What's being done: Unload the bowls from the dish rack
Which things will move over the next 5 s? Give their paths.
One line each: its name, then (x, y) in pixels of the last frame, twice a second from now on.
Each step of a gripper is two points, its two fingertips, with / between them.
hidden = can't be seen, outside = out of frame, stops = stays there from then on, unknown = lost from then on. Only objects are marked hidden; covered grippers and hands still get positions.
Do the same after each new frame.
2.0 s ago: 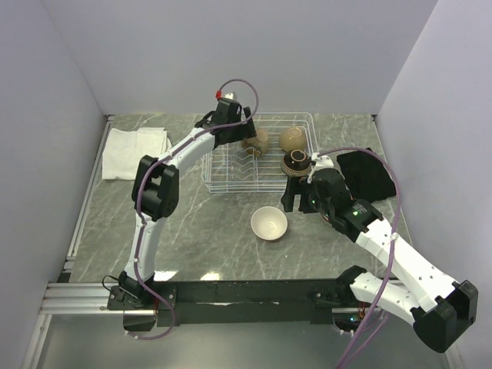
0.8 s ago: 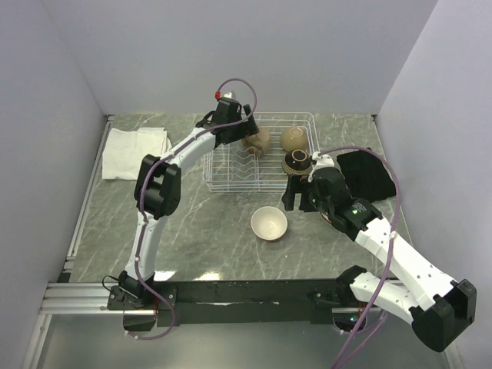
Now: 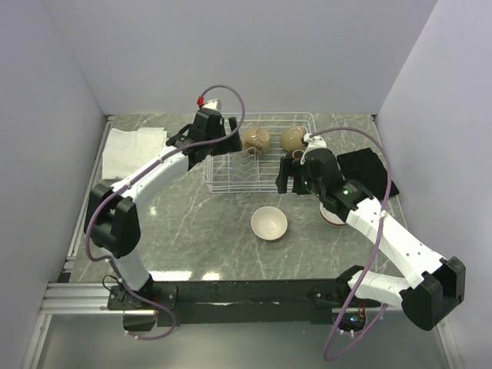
beige bowl with cream interior: (256, 141) (256, 141) (255, 144) (254, 146) (253, 148) (253, 149) hidden hidden hidden hidden (277, 147)
robot's left gripper: (217, 148)/(241, 145) (214, 177)/(238, 175) (217, 189)/(241, 186) (207, 190)/(232, 186) (156, 196)/(182, 188) (146, 196)/(172, 188) (146, 195)/(172, 187) (146, 195)/(172, 187) (146, 195)/(172, 187) (146, 195)/(172, 187) (155, 193)/(180, 187)
robot's right gripper: (278, 181)/(303, 179) (277, 178)/(302, 176) (273, 174)/(299, 172) (260, 153)/(285, 149) (241, 144)/(264, 136) (242, 149)/(263, 140) (245, 149)/(263, 140) (247, 150)/(264, 140) (249, 148)/(266, 140) (258, 144)/(277, 139) (263, 141)/(284, 139)

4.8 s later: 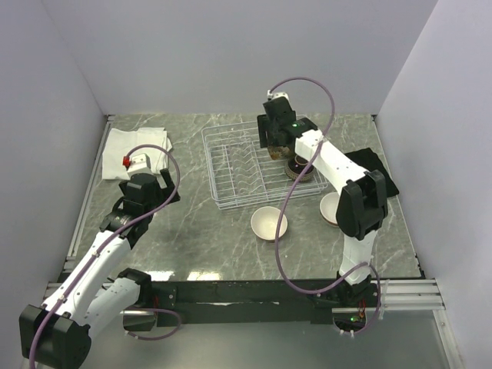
beige bowl with cream interior: (280, 148) (274, 147) (268, 159) (264, 164) (259, 168) (256, 173) (246, 184) (256, 199) (271, 216) (270, 221) (270, 221)
robot's left gripper: (147, 195)/(174, 187) (166, 186)/(191, 181) (198, 161)/(218, 157) (232, 163)/(248, 161) (244, 165)/(249, 164) (246, 172)/(246, 172) (229, 184)/(229, 184) (242, 200)/(242, 200) (256, 214)/(256, 214) (253, 218)/(257, 218) (243, 201)/(269, 202)
robot's right gripper: (266, 142)/(286, 139) (262, 140)/(283, 138) (260, 152)/(279, 152) (253, 161)/(269, 163) (254, 165)/(267, 169) (260, 162)/(271, 167) (270, 169)/(287, 171) (302, 175)/(326, 178) (309, 186)/(334, 188) (308, 188)/(334, 189) (299, 186)/(323, 187)

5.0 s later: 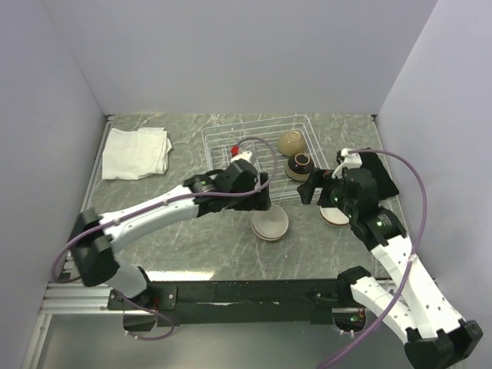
dark patterned bowl with tan interior: (300, 167) (300, 167) (300, 167) (300, 167) (298, 167) (297, 167) (297, 167) (297, 165) (290, 163) (276, 160) (258, 164)
robot's left gripper: (244, 203)/(270, 204) (174, 185)/(199, 176) (157, 198)/(182, 190) (156, 197)/(182, 189) (156, 197)/(182, 189) (157, 197)/(182, 190) (157, 197)/(182, 190) (157, 197)/(182, 190) (165, 194)/(190, 189) (191, 172)/(213, 171) (220, 163)/(238, 164)
robot's right gripper: (299, 187)/(324, 188) (288, 167)/(314, 166) (282, 167)/(304, 158) (284, 169)/(303, 160) (285, 170)/(302, 159) (286, 170)/(303, 159) (287, 170)/(304, 159) (287, 163)/(303, 155) (278, 157)/(297, 152) (268, 150)/(288, 148) (253, 158)/(269, 158)

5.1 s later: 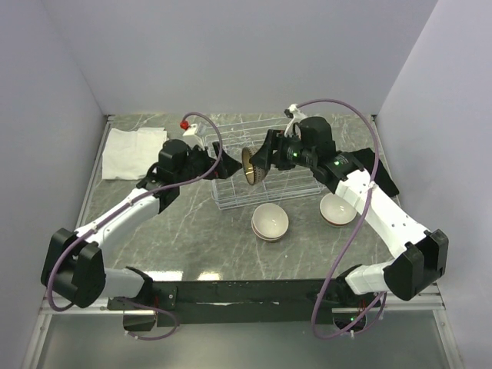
dark patterned bowl with tan interior: (254, 165) (247, 167) (245, 165) (224, 172) (185, 189) (182, 199) (180, 209) stops
robot's left gripper: (223, 164)/(241, 165) (231, 163)/(246, 163) (241, 166)/(242, 166) (217, 173)/(217, 173) (171, 195)/(172, 195) (169, 215)/(170, 215) (160, 219)/(175, 209) (139, 196)/(164, 185) (139, 192)/(164, 183) stops
robot's right gripper: (251, 159)/(267, 159) (249, 159)/(260, 162) (250, 157)/(259, 161) (249, 156)/(261, 160) (255, 162)/(270, 164) (258, 171)/(275, 171) (266, 175)/(286, 174) (274, 154)/(298, 151) (276, 150)/(299, 142) (276, 157)/(294, 143) (279, 153)/(294, 138)

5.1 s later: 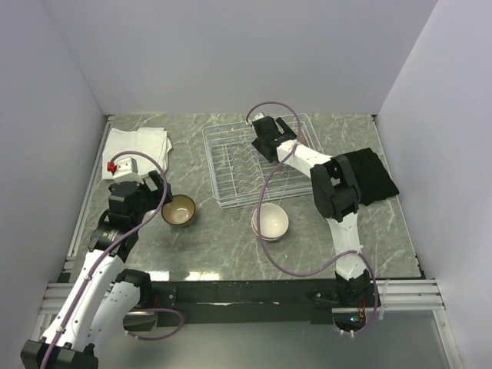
tan bowl with black interior: (293, 141) (292, 141) (294, 141) (294, 141) (294, 141) hidden hidden (284, 151) (272, 154) (262, 161) (251, 169)
robot's left gripper: (143, 192)/(168, 184) (144, 192)/(169, 185) (144, 193)/(170, 185) (146, 193)/(171, 186) (144, 193)/(170, 185) (144, 193)/(170, 185) (148, 192)/(173, 185) (170, 183)/(193, 179) (205, 161)/(226, 162) (230, 160)/(247, 163) (243, 165)/(248, 166)
robot's right gripper: (278, 152)/(294, 137) (277, 145)/(294, 131) (278, 147)/(294, 133) (280, 149)/(294, 134) (281, 147)/(295, 134) (282, 148)/(297, 138) (277, 145)/(295, 138) (273, 140)/(292, 137) (265, 145)/(284, 143) (257, 157)/(271, 158) (256, 157)/(267, 161)

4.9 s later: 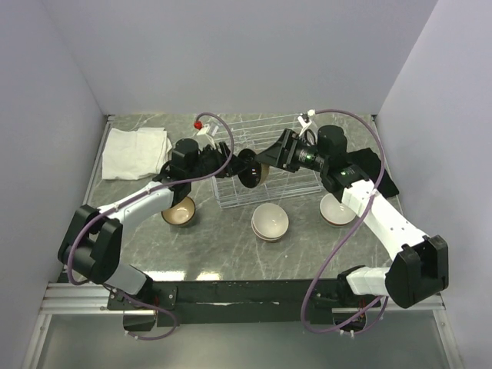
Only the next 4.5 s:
tan bowl with black interior: (253, 168) (235, 170) (216, 173) (178, 194) (180, 206) stops
robot's left gripper: (241, 165)/(248, 165) (246, 167)/(246, 167) (203, 175)/(203, 175) (164, 206)/(164, 205) (166, 216)/(169, 214) (153, 214)/(170, 202) (119, 198)/(143, 182) (84, 208)/(116, 198) (71, 233)/(106, 227) (77, 238)/(109, 231)
robot's right gripper: (256, 157)/(267, 160) (261, 157)/(270, 162) (270, 168)/(286, 167) (276, 185)/(294, 180) (279, 187)/(299, 181) (280, 188)/(300, 183) (308, 180)/(333, 179) (354, 192)/(378, 200) (364, 199)/(388, 211) (364, 201)/(388, 214)

